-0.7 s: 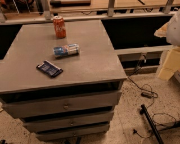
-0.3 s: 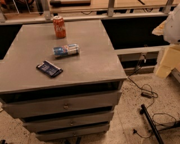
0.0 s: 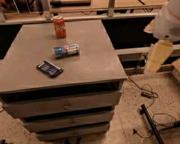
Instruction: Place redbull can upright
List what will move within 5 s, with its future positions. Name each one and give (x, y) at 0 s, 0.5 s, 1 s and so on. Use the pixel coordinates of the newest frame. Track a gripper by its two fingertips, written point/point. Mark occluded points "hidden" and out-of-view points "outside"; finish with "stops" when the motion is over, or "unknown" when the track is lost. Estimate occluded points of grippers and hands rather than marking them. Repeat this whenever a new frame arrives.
robot gripper: (148, 73)/(144, 30) (112, 57)/(110, 30) (98, 51)/(96, 28) (90, 50)/(89, 29) (72, 51)/(73, 32) (62, 56)/(62, 35) (58, 60)/(57, 39) (58, 63)/(57, 42) (59, 65)/(58, 44) (58, 62)/(57, 46) (58, 59)/(57, 48)

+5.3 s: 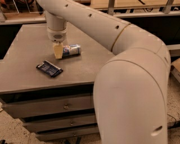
blue and silver Red Bull can: (68, 51) (78, 37) (78, 33) (74, 30) (69, 24) (66, 28) (64, 33) (64, 38) (69, 46) (81, 49) (85, 52)
robot gripper: (59, 58)/(58, 48) (67, 44)/(68, 33) (67, 39)/(69, 28) (63, 33)/(65, 22) (59, 24)/(58, 13) (57, 27)/(56, 16) (55, 30)/(54, 18) (56, 35)/(54, 23) (63, 41)/(61, 32) (75, 44)/(76, 34) (81, 52)/(84, 32)

